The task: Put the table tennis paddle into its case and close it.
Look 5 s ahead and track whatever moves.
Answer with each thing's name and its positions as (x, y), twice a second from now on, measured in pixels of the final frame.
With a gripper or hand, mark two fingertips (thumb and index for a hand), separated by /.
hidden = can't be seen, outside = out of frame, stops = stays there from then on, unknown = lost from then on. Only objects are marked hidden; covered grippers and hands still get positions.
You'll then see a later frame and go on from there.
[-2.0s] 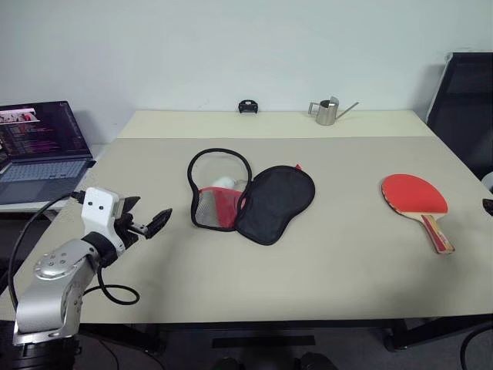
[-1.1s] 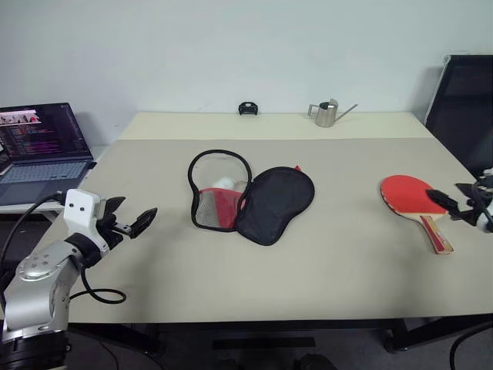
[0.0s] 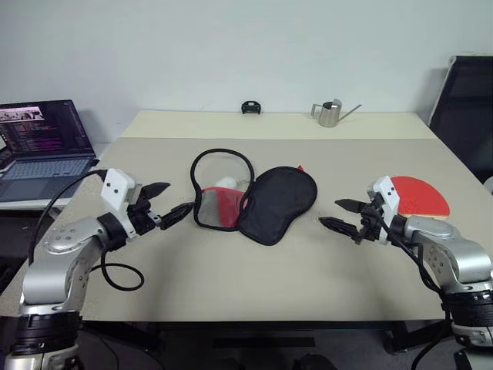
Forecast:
red and black paddle case: (249, 197) (249, 197) (249, 197) (249, 197) (247, 196) (253, 197) (277, 205) (287, 205) (296, 203) (294, 205) (306, 208)
white plush zipper charm: (224, 186) (224, 186) (224, 186) (224, 186) (221, 184) (225, 183) (234, 183) (243, 182) (251, 182) stops
left gripper: (171, 184)/(195, 203) (206, 181)/(224, 203) (213, 192)/(225, 218) (211, 191)/(223, 217) (210, 193)/(223, 220) (213, 199)/(225, 225) (230, 207)/(240, 237) (243, 210)/(251, 241) (250, 212)/(258, 243) stops
right gripper: (334, 202)/(318, 219) (314, 213)/(297, 227) (295, 210)/(280, 218) (297, 220)/(277, 227) (280, 217)/(266, 220) (291, 221)/(288, 224) (317, 230)/(314, 233) (333, 225)/(330, 227) (344, 222)/(341, 224) (350, 215)/(340, 220) (376, 208)/(366, 211)

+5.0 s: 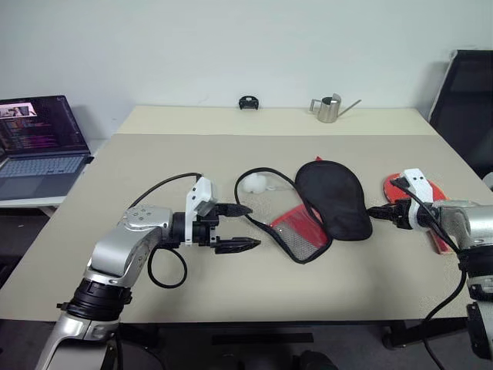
red table tennis paddle: (418, 203) (418, 203) (418, 203) (418, 203) (416, 202) (399, 193) (368, 170) (340, 176) (330, 187) stops
left gripper: (253, 211)/(262, 242) (253, 210)/(261, 241) (262, 206)/(268, 239) (277, 199)/(282, 234) (279, 198)/(283, 233) (264, 200)/(269, 233) (250, 201)/(257, 232) (246, 200)/(255, 231) stops
right gripper: (376, 208)/(366, 211) (401, 199)/(379, 200) (425, 205)/(398, 206) (433, 219)/(407, 221) (433, 224)/(416, 225) (415, 215)/(403, 217) (379, 195)/(368, 196) (355, 200)/(343, 201) (346, 209)/(334, 211) (344, 212)/(334, 214) (348, 213)/(336, 216)

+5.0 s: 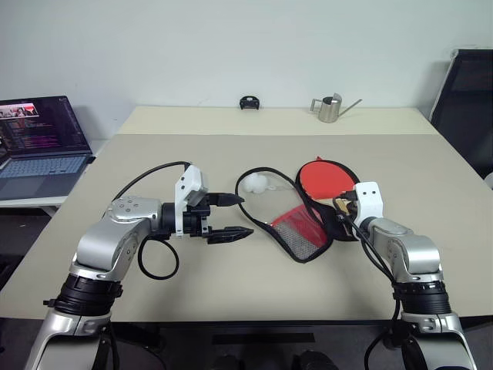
red table tennis paddle: (330, 190) (330, 190) (330, 190) (330, 190) (330, 190) (330, 190) (330, 190) (331, 190) (332, 190) (333, 190) (344, 194)
red and black paddle case: (306, 208) (306, 208) (306, 208) (306, 208) (306, 208) (306, 208) (306, 208) (306, 208) (307, 208) (308, 208) (319, 209)
white plush zipper charm: (254, 183) (254, 183) (254, 183) (254, 183) (254, 183) (254, 183) (254, 183) (255, 183) (256, 183) (257, 183) (268, 182)
left gripper: (245, 200)/(254, 230) (243, 201)/(253, 231) (230, 211)/(243, 237) (221, 214)/(236, 233) (219, 214)/(235, 233) (220, 214)/(236, 233) (220, 214)/(236, 233) (221, 214)/(236, 233) (221, 213)/(237, 232) (222, 211)/(237, 231) (246, 192)/(262, 212)
right gripper: (348, 213)/(336, 216) (356, 207)/(336, 222) (354, 191)/(334, 209) (357, 191)/(345, 213) (358, 190)/(347, 214) (357, 190)/(347, 214) (357, 190)/(347, 214) (358, 190)/(347, 214) (360, 190)/(349, 214) (361, 190)/(350, 214) (365, 191)/(354, 216)

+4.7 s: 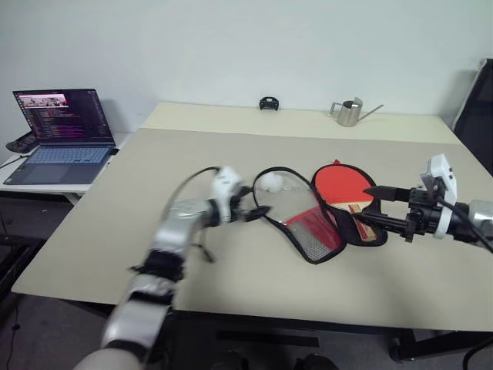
red table tennis paddle: (347, 194) (342, 193) (338, 192) (339, 192) (343, 193) (347, 194) (340, 193) (339, 193) (338, 192) (331, 191) (324, 190)
red and black paddle case: (322, 210) (317, 209) (311, 208) (319, 205) (332, 200) (346, 195) (343, 199) (341, 200) (339, 200) (333, 199) (326, 197)
white plush zipper charm: (271, 182) (267, 182) (262, 182) hidden hidden hidden hidden (262, 180) (262, 180) (257, 180) (251, 181)
left gripper: (253, 189)/(272, 207) (240, 195)/(256, 216) (227, 201)/(240, 224) (248, 191)/(262, 214) (281, 178)/(298, 200) (314, 164)/(333, 185) (317, 157)/(337, 176) (282, 156)/(298, 180) (262, 157)/(276, 184) (263, 160)/(276, 189) (265, 166)/(276, 196)
right gripper: (363, 190)/(351, 214) (366, 192)/(356, 217) (370, 194)/(360, 221) (374, 193)/(364, 220) (381, 191)/(369, 218) (388, 190)/(374, 217) (394, 186)/(375, 210) (382, 189)/(360, 202) (375, 195)/(353, 203) (366, 198)/(345, 205) (353, 200)/(337, 205)

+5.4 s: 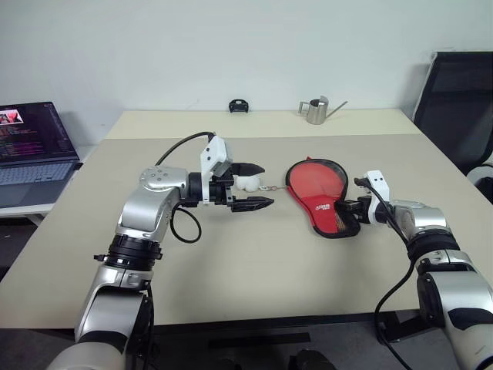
red table tennis paddle: (320, 190) (300, 200) (278, 214) (271, 232) (275, 244) stops
red and black paddle case: (322, 197) (301, 207) (278, 222) (271, 242) (275, 254) stops
white plush zipper charm: (247, 182) (241, 182) (230, 185) (216, 197) (226, 201) (236, 201) stops
left gripper: (265, 170)/(274, 200) (248, 199)/(252, 232) (233, 230)/(232, 265) (230, 243)/(229, 280) (234, 246)/(232, 284) (236, 247)/(234, 285) (236, 248)/(234, 287) (229, 236)/(233, 270) (217, 214)/(230, 240) (211, 191)/(232, 208) (230, 184)/(250, 197)
right gripper: (342, 201)/(334, 204) (317, 213)/(311, 217) (291, 229)/(287, 233) (285, 249)/(281, 252) (293, 260)/(289, 263) (299, 264)/(293, 267) (313, 261)/(297, 263) (306, 249)/(287, 256) (283, 232)/(266, 251) (269, 224)/(255, 248) (265, 225)/(249, 248)

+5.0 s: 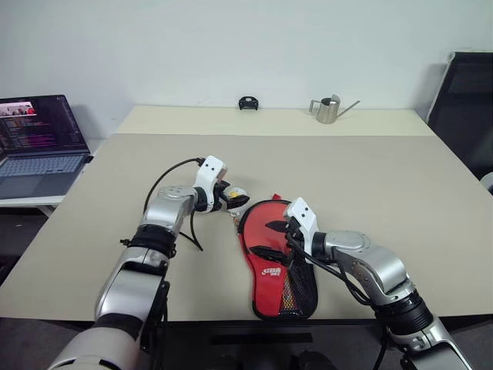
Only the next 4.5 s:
white plush zipper charm: (236, 201) (240, 202) (232, 201) (222, 200) (240, 188) (246, 192) (267, 181) hidden hidden hidden
white VR controller: hidden hidden hidden hidden hidden hidden hidden (55, 134) (84, 165) (59, 178)
left gripper: (230, 184)/(250, 197) (241, 197)/(255, 207) (231, 196)/(244, 205) (222, 194)/(234, 202) (239, 183)/(250, 192) (246, 187)/(254, 196) (269, 175)/(275, 182) (286, 176)/(292, 183) (303, 185)/(309, 192) (308, 193)/(314, 201)
right gripper: (265, 225)/(249, 248) (267, 224)/(250, 247) (266, 224)/(250, 249) (263, 227)/(248, 253) (260, 224)/(243, 248) (271, 220)/(254, 243) (280, 224)/(262, 245) (287, 231)/(266, 252) (286, 235)/(266, 254) (285, 236)/(265, 254)
human hand: outside outside outside outside outside outside outside (62, 113)/(72, 115) (94, 148)/(116, 156) (75, 160)/(103, 171)

